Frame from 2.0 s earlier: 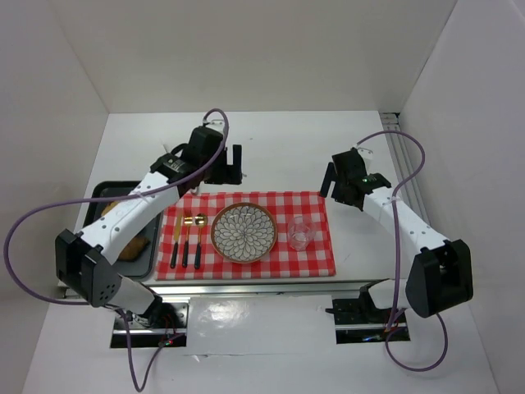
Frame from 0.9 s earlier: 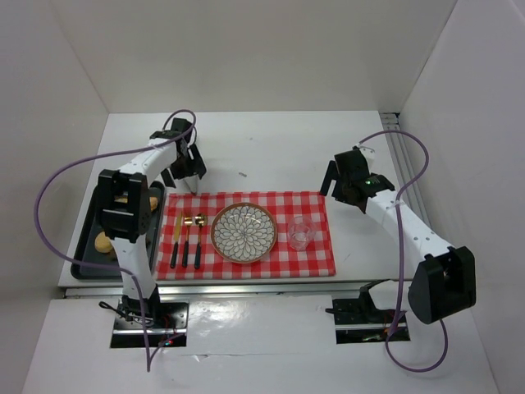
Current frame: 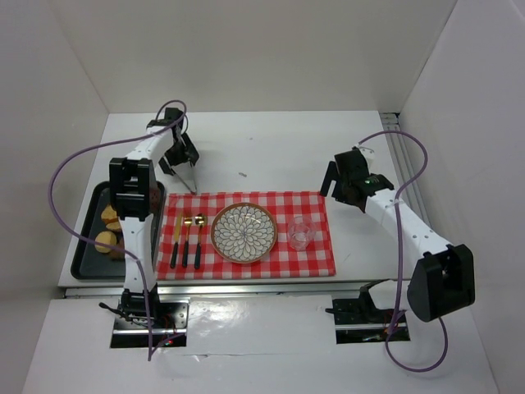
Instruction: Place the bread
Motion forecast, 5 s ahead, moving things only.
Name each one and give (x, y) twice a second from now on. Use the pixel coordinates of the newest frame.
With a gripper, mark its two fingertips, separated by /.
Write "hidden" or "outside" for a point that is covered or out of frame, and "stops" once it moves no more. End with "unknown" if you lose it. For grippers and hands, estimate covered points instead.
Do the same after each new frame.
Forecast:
metal tongs: (183, 163) (181, 161) (160, 161) (149, 182) (143, 199) (140, 209) (142, 203) (145, 202) (146, 202) (141, 199) (192, 213)
orange bread roll: (145, 205) (145, 205) (145, 205) (145, 205) (145, 205) (145, 205) (145, 205) (145, 205) (145, 205) (140, 199) (214, 197)
robot's left gripper: (174, 174)/(193, 165) (179, 163)/(183, 162) (158, 147)/(164, 144) (142, 183)/(155, 177) (132, 200)/(148, 192) (137, 218)/(150, 204) (147, 216)/(158, 198) (152, 214)/(160, 200) (151, 216)/(160, 200) (149, 207)/(154, 199) (192, 207)/(201, 205)
robot's right gripper: (327, 192)/(355, 200) (328, 192)/(356, 200) (326, 192)/(353, 200) (321, 190)/(347, 198) stops

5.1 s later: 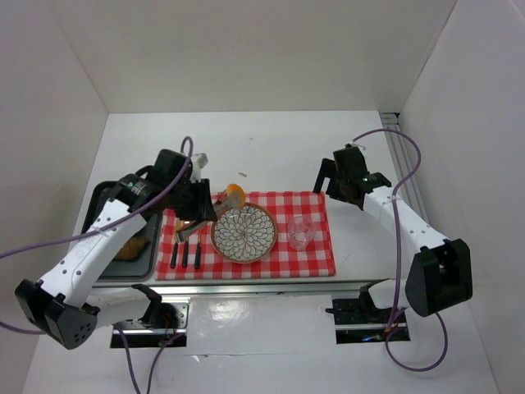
metal tongs: (207, 217) (233, 235) (240, 244) (241, 239) (204, 217) (149, 196) (137, 200) (138, 203) stops
orange bread roll: (235, 196) (260, 217) (265, 226) (264, 229) stops
robot's left gripper: (207, 218)/(217, 218) (238, 243)/(247, 246) (238, 245)/(249, 249) (234, 238)/(251, 245) (210, 214)/(228, 215) (139, 199)/(154, 188) (130, 205)/(143, 195) (134, 208)/(148, 199) (134, 209)/(148, 202) (137, 209)/(151, 203) (138, 210)/(149, 206)
robot's right gripper: (318, 189)/(344, 197) (318, 189)/(345, 197) (318, 189)/(345, 197) (318, 189)/(345, 197) (318, 186)/(345, 194) (317, 185)/(344, 193) (314, 176)/(341, 184) stops

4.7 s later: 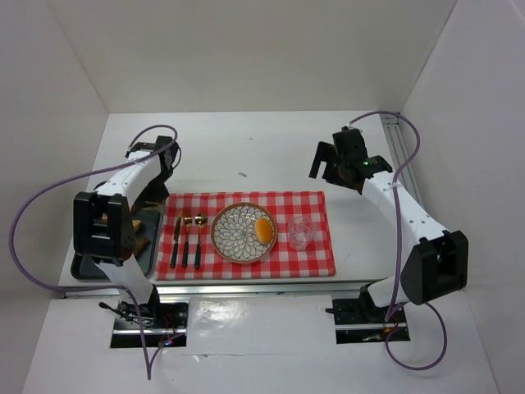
metal tongs: (142, 205) (141, 204) (144, 196) (169, 190) (215, 221) (244, 247) (250, 248) (232, 219) (200, 172) (193, 153) (206, 163)
seeded bread slice: (117, 209) (118, 208) (118, 208) hidden hidden hidden hidden hidden (239, 227) stops
robot's left gripper: (137, 210)/(151, 205) (138, 210)/(147, 207) (136, 201)/(141, 199) (148, 188)/(154, 187) (220, 218)/(227, 219) (242, 249)/(248, 250) (242, 246)/(259, 248) (242, 233)/(258, 234) (187, 166)/(201, 162) (189, 158)/(203, 154) (187, 156)/(210, 151)
robot's right gripper: (312, 174)/(339, 181) (312, 174)/(339, 181) (312, 174)/(339, 181) (312, 174)/(339, 181) (318, 166)/(345, 174) (323, 163)/(351, 172) (323, 163)/(351, 172) (321, 165)/(349, 173) (320, 165)/(348, 173) (317, 169)/(345, 176) (318, 169)/(346, 177)

